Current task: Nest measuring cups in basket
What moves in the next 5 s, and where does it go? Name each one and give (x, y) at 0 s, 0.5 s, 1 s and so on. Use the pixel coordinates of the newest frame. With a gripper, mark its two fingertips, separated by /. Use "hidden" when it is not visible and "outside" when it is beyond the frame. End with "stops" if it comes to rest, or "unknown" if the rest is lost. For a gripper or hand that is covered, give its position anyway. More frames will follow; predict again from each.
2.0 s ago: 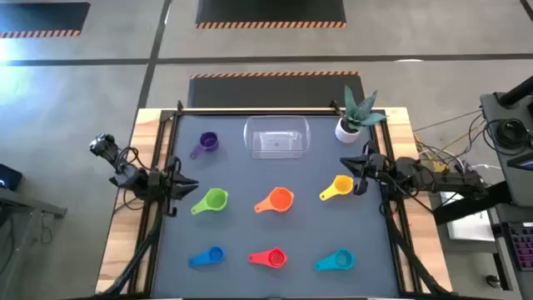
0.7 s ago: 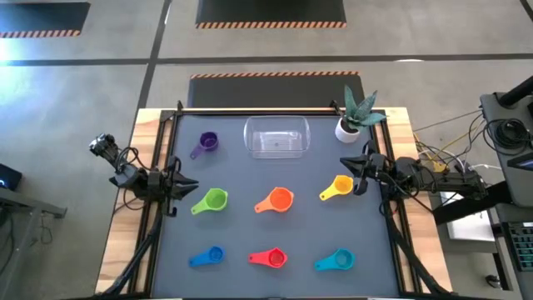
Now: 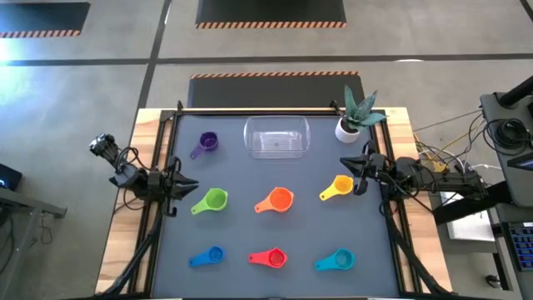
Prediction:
green measuring cup: (211, 201) (211, 201) (211, 201) (211, 201) (211, 201) (211, 201) (211, 201) (211, 201) (214, 206) (221, 206) (236, 195)
robot's left gripper: (198, 183)/(197, 185) (198, 183)/(197, 185) (198, 183)/(197, 185) (198, 183)/(197, 185) (195, 171)/(195, 173) (195, 179)/(197, 189) (194, 195)/(200, 210) (199, 196)/(205, 210) (203, 201)/(205, 208) (212, 202)/(212, 202) (225, 188)/(225, 188)

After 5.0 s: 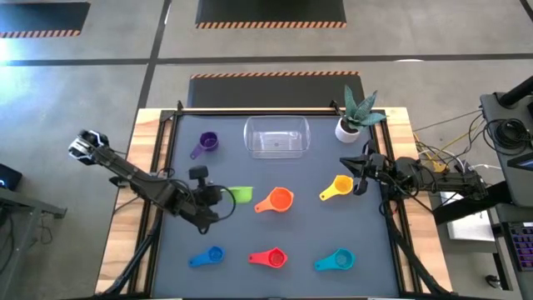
green measuring cup: (236, 195) (259, 190) (270, 193) (275, 193) (277, 194) (277, 197) stops
robot's left gripper: (225, 188)/(225, 188) (248, 184)/(248, 184) (260, 188)/(260, 188) (264, 186)/(264, 186) (266, 189)/(266, 189) (267, 188)/(268, 194) (261, 196)/(262, 207) (239, 178)/(242, 189) (207, 148)/(213, 154) (195, 143)/(206, 152) (197, 149)/(206, 159)

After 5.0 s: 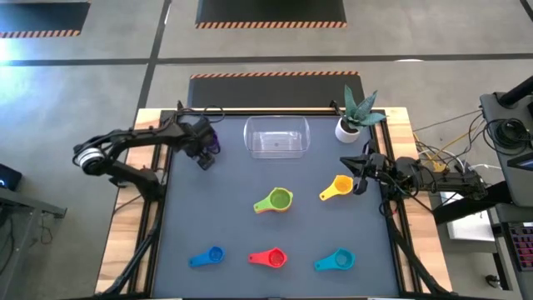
purple measuring cup: (207, 146) (208, 146) (215, 150) (230, 160) (245, 170) (259, 180) (264, 189) (270, 194) (276, 199) stops
robot's left gripper: (197, 149)/(206, 159) (204, 153)/(207, 157) (209, 160)/(212, 164) (227, 167)/(229, 173) (247, 179)/(248, 185) (256, 186)/(257, 191) (258, 196)/(259, 202) (264, 200)/(265, 205) (265, 199)/(266, 206) (264, 199)/(267, 209) (246, 189)/(250, 202)

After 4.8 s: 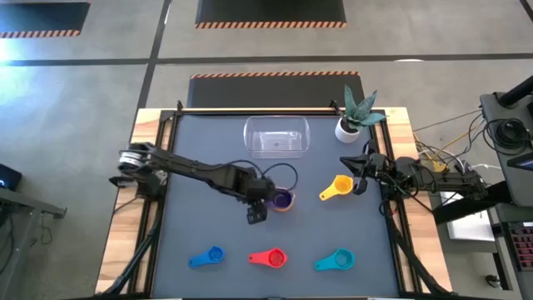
yellow measuring cup: (338, 187) (338, 187) (338, 187) (338, 187) (338, 187) (338, 188) (338, 187) (337, 183) (309, 186) (280, 195) (275, 201)
robot's left gripper: (258, 193)/(261, 206) (233, 207)/(233, 220) (226, 215)/(225, 228) (230, 214)/(230, 227) stops
robot's right gripper: (340, 159)/(340, 159) (340, 159)/(340, 159) (340, 159)/(340, 159) (348, 151)/(348, 151) (330, 174)/(333, 167) (334, 187)/(336, 180) (341, 196)/(343, 188) (342, 191)/(343, 185) (313, 188)/(313, 187) (283, 204)/(283, 204) (279, 209)/(279, 207)

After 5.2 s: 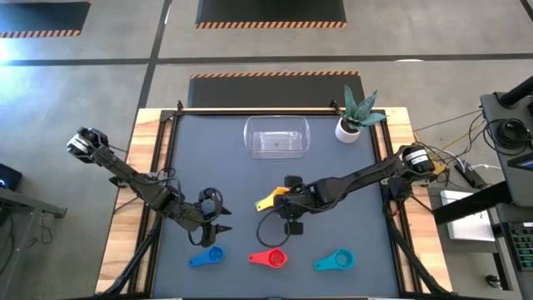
teal measuring cup: (336, 260) (336, 260) (335, 261) (335, 261) (324, 257) (290, 217) (276, 200) stops
robot's left gripper: (231, 215)/(231, 228) (231, 215)/(231, 228) (231, 215)/(231, 228) (233, 218)/(234, 231) (234, 220)/(234, 233) (235, 221)/(235, 234) (235, 221)/(235, 234) (239, 224)/(240, 238) (254, 249)/(254, 264) (259, 245)/(259, 263) (259, 246)/(260, 264)
robot's right gripper: (279, 209)/(279, 204) (303, 221)/(303, 213) (335, 255)/(335, 248) (343, 262)/(343, 256) (339, 255)/(339, 254) (290, 207)/(290, 207) (283, 190)/(283, 190) (283, 191)/(284, 186) (282, 190)/(283, 183) (288, 192)/(289, 185) (293, 202)/(294, 197)

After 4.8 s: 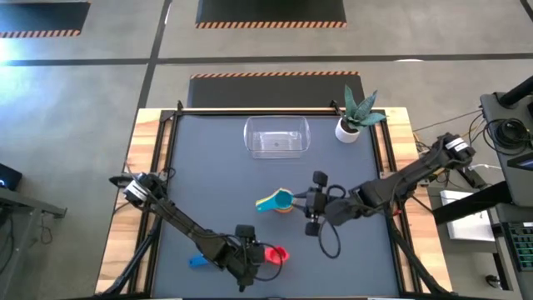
red measuring cup: (271, 255) (271, 256) (271, 257) (272, 249) (273, 228) (274, 208) (275, 200) stops
blue measuring cup: (207, 257) (207, 257) (207, 257) (207, 257) (207, 257) (207, 257) (207, 257) (207, 257) (208, 256) (209, 256) (222, 238)
robot's left gripper: (260, 246)/(260, 264) (260, 244)/(261, 261) (261, 251)/(261, 260) (261, 243)/(260, 250) (263, 206)/(264, 213) (266, 200)/(268, 208) (255, 193)/(258, 207) (211, 235)/(213, 251) (199, 246)/(202, 263) (202, 247)/(205, 263) (212, 240)/(212, 248)

